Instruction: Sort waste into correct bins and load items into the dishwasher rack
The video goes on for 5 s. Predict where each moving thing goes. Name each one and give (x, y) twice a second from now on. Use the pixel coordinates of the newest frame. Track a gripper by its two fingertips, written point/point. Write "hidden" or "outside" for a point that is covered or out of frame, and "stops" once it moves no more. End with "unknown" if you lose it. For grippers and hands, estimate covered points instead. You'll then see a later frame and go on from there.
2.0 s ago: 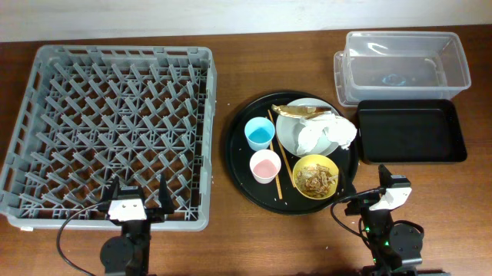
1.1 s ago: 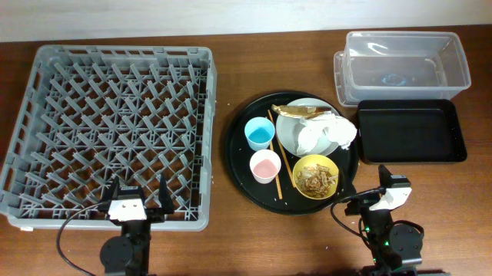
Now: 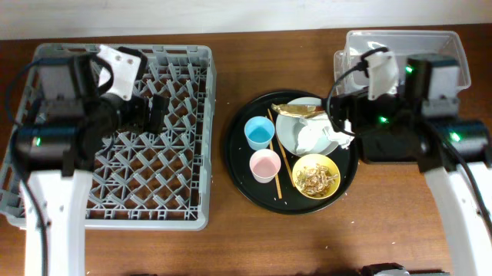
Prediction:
crumpled white napkin: (327, 133) (327, 133) (324, 126) (361, 97) (398, 80) stops
gold wrapper: (301, 112) (301, 112) (301, 112) (301, 112) (301, 112) (297, 107) (298, 108) (300, 112) (307, 126) (309, 133) (342, 130)
robot's left gripper: (121, 88)/(166, 101) (135, 93)/(174, 103) stops
robot's right gripper: (324, 103)/(362, 92) (306, 108)/(328, 122) (314, 115)/(315, 115) (374, 56)/(405, 75) (291, 104)/(305, 120) (297, 116)/(297, 116) (293, 105)/(323, 101) (286, 118)/(313, 107) (294, 132)/(311, 125) (292, 125)/(314, 109) (298, 131)/(298, 131)

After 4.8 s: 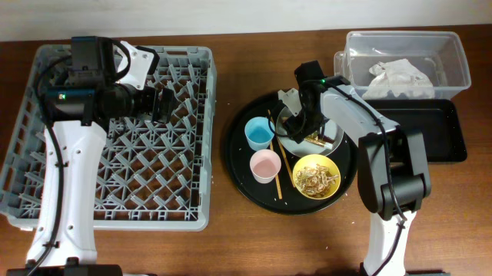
gold wrapper: (309, 133) (391, 124) (412, 100) (393, 72) stops
yellow bowl: (316, 176) (316, 176) (316, 176) (316, 176) (322, 170) (330, 161) (381, 123) (414, 103) (413, 105) (358, 143) (320, 173)
food scraps: (316, 180) (316, 180) (316, 180) (316, 180) (322, 173) (330, 164) (384, 131) (412, 130) (406, 143) stops
robot's right gripper: (291, 137)/(307, 125) (349, 82)/(350, 82) (432, 117)/(432, 117) (400, 35)/(416, 66) (313, 135)/(346, 137) (303, 172)/(303, 172) (379, 115)/(379, 115) (408, 110)/(408, 110) (422, 102)/(422, 102) (344, 95)/(344, 95) (300, 178)/(311, 179)

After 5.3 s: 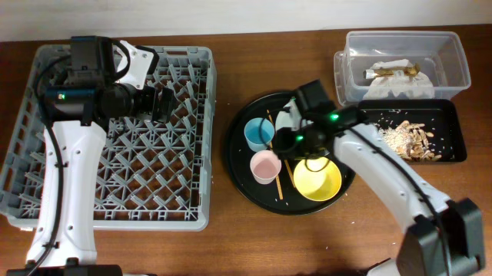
pink cup: (265, 166) (261, 158) (257, 101) (217, 95) (201, 99) (187, 120) (181, 169) stops
blue cup: (259, 133) (259, 133) (259, 133) (259, 133) (259, 133) (259, 133) (259, 133) (254, 128) (237, 109) (220, 89) (209, 91)
robot's left gripper: (135, 92)/(174, 102) (140, 94)/(178, 103) (223, 85)/(221, 95) (228, 87)/(225, 97) (231, 90)/(231, 97) (161, 138)/(186, 137) (166, 174)/(196, 172) (177, 116)/(207, 114) (204, 93)/(215, 89) (218, 90)/(219, 91) (209, 90)/(214, 91)
robot's right gripper: (276, 150)/(295, 151) (280, 153)/(281, 153) (276, 93)/(276, 92) (235, 89)/(235, 89) (237, 86)/(239, 84) (274, 91)/(300, 93) (278, 95)/(305, 97) (272, 131)/(280, 131) (268, 90)/(268, 90) (233, 83)/(233, 83) (234, 84)/(240, 79)

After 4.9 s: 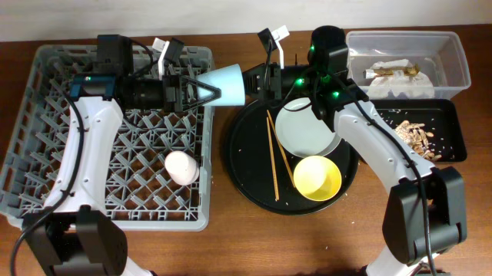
yellow bowl: (317, 178) (317, 178) (317, 178) (317, 178) (317, 178) (317, 178) (317, 178) (317, 178) (317, 178) (317, 178) (334, 169)
blue cup: (222, 86) (172, 103) (183, 132) (183, 134) (184, 135) (185, 133) (186, 130) stops
robot's left gripper: (217, 91)/(219, 92) (153, 111)/(177, 110) (168, 129)/(192, 131) (167, 137)/(198, 139) (173, 134)/(180, 134) (171, 138)/(185, 138) (177, 128)/(191, 129) (200, 120)/(217, 122) (259, 93)/(290, 97) (273, 98)/(296, 101) (288, 112)/(288, 112)
robot's right gripper: (230, 85)/(232, 82) (278, 104)/(306, 112) (289, 108)/(319, 116) (289, 108)/(320, 117) (289, 108)/(319, 116) (289, 108)/(319, 116) (289, 108)/(319, 116) (287, 114)/(318, 122) (384, 104)/(418, 125) stops

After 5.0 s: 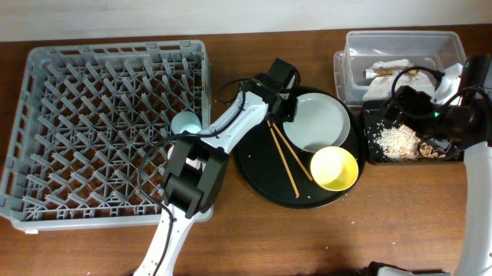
yellow bowl: (334, 169) (330, 174) (330, 174) (330, 174) (330, 174) (330, 174) (300, 150) (226, 91) (169, 46) (178, 59) (187, 73)
grey plate: (316, 123) (252, 74) (114, 37) (130, 54) (146, 72) stops
robot's left gripper: (288, 112)/(288, 112) (223, 69)/(223, 69) (95, 46)/(95, 46) (106, 60)/(106, 60) (159, 65)/(189, 71) (296, 143)/(319, 151) (307, 160)/(315, 162) (266, 107)/(266, 107) (157, 55)/(157, 55) (158, 59)/(158, 59) (194, 66)/(200, 69)

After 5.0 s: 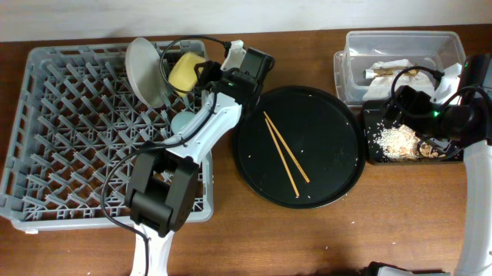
yellow bowl: (187, 73) (185, 87) (185, 87) (185, 87) (185, 87) (185, 87) (185, 87) (185, 87) hidden (185, 87) (185, 87)
wooden chopstick: (286, 147) (286, 147) (287, 146) (270, 145) (222, 145) (173, 146) (164, 146) (164, 146) hidden (164, 146) (164, 146)
wooden chopstick: (282, 157) (282, 157) (276, 158) (267, 159) (267, 159) (267, 159) (267, 159) (269, 158) (224, 137) (160, 138) (150, 145)
robot's left gripper: (194, 66)/(200, 69) (262, 107)/(280, 113) (286, 144)/(303, 145) (290, 140)/(290, 140) (204, 88)/(204, 88) (148, 122)/(150, 121) (231, 107)/(246, 111) (262, 146)/(271, 144) (269, 120)/(269, 120) (142, 107)/(142, 107) (135, 91)/(165, 90)

